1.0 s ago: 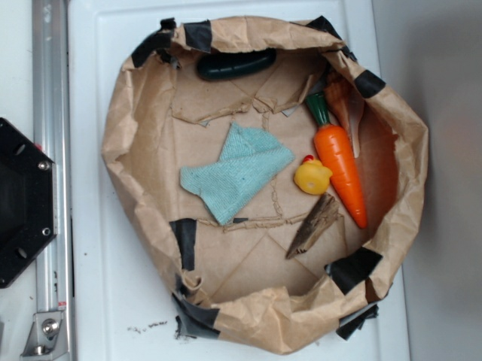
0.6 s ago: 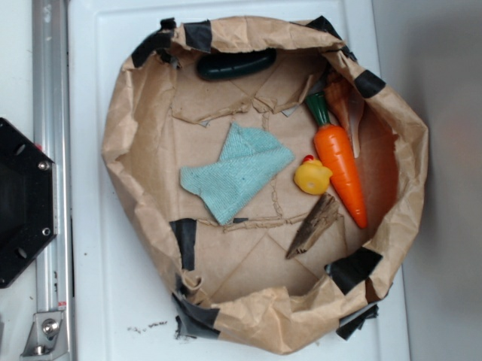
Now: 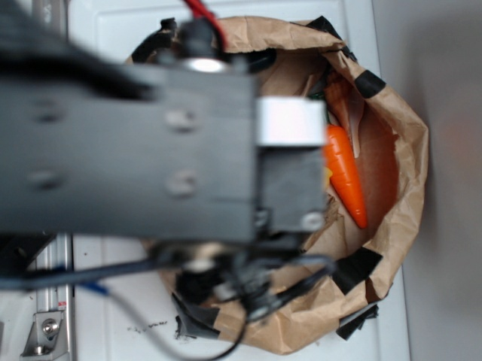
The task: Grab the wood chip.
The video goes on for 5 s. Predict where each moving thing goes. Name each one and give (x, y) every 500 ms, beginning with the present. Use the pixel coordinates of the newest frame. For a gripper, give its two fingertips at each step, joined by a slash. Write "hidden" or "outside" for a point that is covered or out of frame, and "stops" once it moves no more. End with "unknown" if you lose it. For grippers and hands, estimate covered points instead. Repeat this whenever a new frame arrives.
brown wood chip: (313, 225) hidden hidden hidden hidden hidden hidden (297, 222) hidden hidden hidden
black robot gripper: (233, 83)/(258, 310) (302, 105)/(314, 274) (346, 162)/(354, 284) (337, 173)/(345, 285) (328, 184)/(335, 286) (318, 125)/(312, 287) (267, 38)/(273, 267) (296, 87)/(307, 257) (309, 147)/(318, 281) (320, 175)/(322, 289) (331, 203)/(325, 297)

